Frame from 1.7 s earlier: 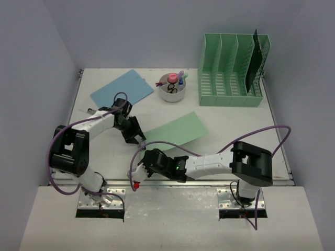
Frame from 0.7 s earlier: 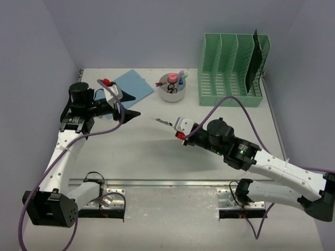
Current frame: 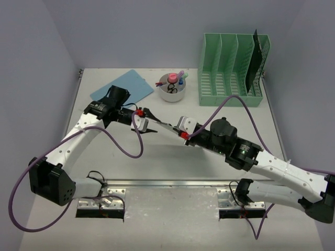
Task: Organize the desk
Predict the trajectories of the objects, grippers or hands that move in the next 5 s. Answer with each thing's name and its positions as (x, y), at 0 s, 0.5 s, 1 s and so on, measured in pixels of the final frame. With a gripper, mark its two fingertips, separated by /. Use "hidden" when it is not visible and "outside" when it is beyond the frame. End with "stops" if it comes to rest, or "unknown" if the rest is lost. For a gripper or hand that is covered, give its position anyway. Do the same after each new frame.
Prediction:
green clipboard: (184, 134) (185, 134) (185, 134) (186, 135) (186, 136) (187, 136) (187, 136) (188, 131) (199, 110) (223, 76) (247, 53)
robot's left gripper: (160, 123)/(158, 131) (163, 118)/(162, 124) (161, 117)/(160, 118) (160, 123)/(159, 124) (161, 122)/(160, 123) (161, 123)/(161, 124) (162, 122)/(160, 125) (165, 105)/(159, 126) (128, 61)/(144, 77) (130, 61)/(145, 72) (134, 61)/(149, 70)
robot's right gripper: (173, 129)/(173, 129) (174, 130)/(174, 130) (175, 135)/(178, 126) (173, 135)/(176, 128) (171, 135)/(173, 129) (169, 132)/(171, 127) (171, 128)/(171, 128) (174, 125)/(175, 125) (196, 93)/(196, 93) (224, 52)/(225, 51) (258, 20)/(258, 20)

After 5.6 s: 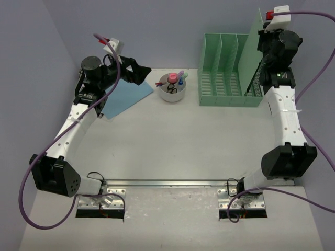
green clipboard: (251, 54) (244, 56) (243, 62) (244, 65) (247, 64) (249, 64) stops
blue clipboard: (121, 94) (121, 94) (121, 94) (121, 94) (121, 94) (121, 94) (121, 94) (123, 96) (130, 103) (143, 111) (149, 114)
black clipboard: (258, 64) (255, 64) (255, 64) (258, 64) (265, 64) stops
robot's left gripper: (135, 60)/(150, 69) (136, 63)/(150, 72) (136, 64)/(151, 73) (115, 74)/(132, 75) (84, 97)/(100, 91) (97, 82)/(113, 83) (109, 73)/(121, 73) (118, 79)/(127, 79) (116, 94)/(122, 97) (121, 111)/(121, 111) (117, 95)/(122, 96)
robot's right gripper: (265, 29)/(265, 29) (257, 32)/(257, 32) (254, 36)/(254, 36) (254, 44)/(263, 44) (259, 33)/(274, 31) (225, 68)/(234, 64) (209, 92)/(216, 89) (208, 97)/(216, 93) (206, 98)/(213, 95) (204, 102)/(211, 100) (202, 107)/(208, 104)

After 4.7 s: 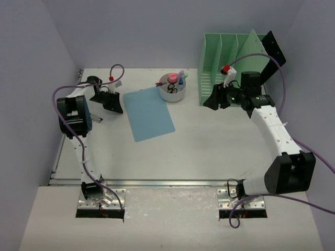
blue clipboard: (149, 114) (149, 114) (149, 114) (149, 114) (150, 116) (143, 124) (132, 135) (137, 137) (140, 137) stops
robot's left gripper: (121, 112)/(122, 112) (120, 94)/(123, 93) (123, 97)/(126, 95) (127, 97)/(129, 95) (129, 98)/(129, 98) (121, 102)/(121, 102) (116, 109)/(116, 109) (127, 104)/(127, 104) (131, 104)/(131, 104) stops
robot's right gripper: (204, 104)/(210, 101) (202, 110)/(208, 107) (201, 110)/(207, 108) (201, 110)/(207, 108) (201, 110)/(206, 108) (200, 110)/(205, 108) (195, 108)/(201, 105) (180, 103)/(185, 97) (166, 108)/(170, 102) (161, 114)/(163, 109) (158, 117)/(159, 115)

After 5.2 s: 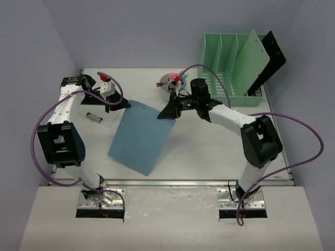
blue clipboard: (142, 137) (152, 130) (187, 92) (218, 73) (237, 63) (237, 60) (235, 58) (232, 59) (231, 63) (232, 66) (232, 66)
robot's left gripper: (131, 104)/(131, 104) (121, 90)/(123, 108) (98, 74)/(108, 87) (95, 67)/(112, 77) (93, 67)/(113, 73) (96, 75)/(116, 80) (95, 86)/(114, 89) (96, 88)/(114, 91) (95, 91)/(114, 94) (84, 105)/(100, 103) (82, 127)/(94, 120)
robot's right gripper: (158, 117)/(158, 117) (167, 114)/(167, 113) (203, 83)/(203, 82) (242, 61)/(242, 61) (246, 55)/(247, 55) (246, 46)/(247, 45) (245, 41)/(246, 41) (243, 41)/(243, 41) (237, 53)/(237, 53) (231, 52)/(244, 51) (219, 55)/(236, 48)

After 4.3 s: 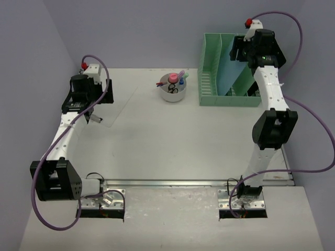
white clipboard: (107, 101) (107, 101) (107, 101) (107, 101) (110, 108) (108, 110) (111, 112) (114, 113) (114, 113) (115, 114) (124, 115)
robot's left gripper: (91, 93)/(110, 95) (81, 130)/(94, 124) (84, 122)/(94, 114) (87, 121)/(95, 114) (88, 122)/(91, 120) (86, 126)/(88, 124) (92, 133)/(94, 130) (93, 131)/(96, 129) (94, 132)/(96, 129) (94, 132)/(96, 129) (89, 131)/(99, 117)
robot's right gripper: (231, 53)/(242, 52) (229, 47)/(246, 45) (202, 77)/(215, 66) (197, 84)/(207, 72) (179, 101)/(185, 87) (152, 135)/(150, 119) (128, 140)/(124, 131) (115, 143)/(111, 136) (103, 141)/(98, 136) (101, 137)/(101, 137) (112, 141)/(112, 141)

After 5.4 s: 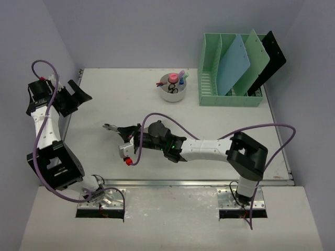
white clipboard: (133, 118) (152, 114) (173, 103) (201, 72) (217, 54) (220, 49) (217, 54) (214, 59) (213, 62) (216, 63) (216, 63)
robot's left gripper: (78, 108)/(91, 99) (72, 95)/(88, 92) (72, 91)/(89, 89) (77, 89)/(93, 88) (77, 87)/(94, 86) (77, 88)/(93, 87) (76, 84)/(93, 83) (78, 85)/(94, 83) (82, 86)/(98, 84) (96, 80)/(114, 83) (119, 103)/(135, 109)
robot's right gripper: (117, 131)/(117, 131) (135, 113)/(135, 113) (164, 80)/(164, 80) (215, 41)/(215, 41) (226, 27)/(226, 27) (231, 18)/(231, 18) (222, 22)/(222, 22) (219, 32)/(219, 32) (214, 45)/(225, 46) (215, 34)/(238, 24) (224, 126)/(242, 121)

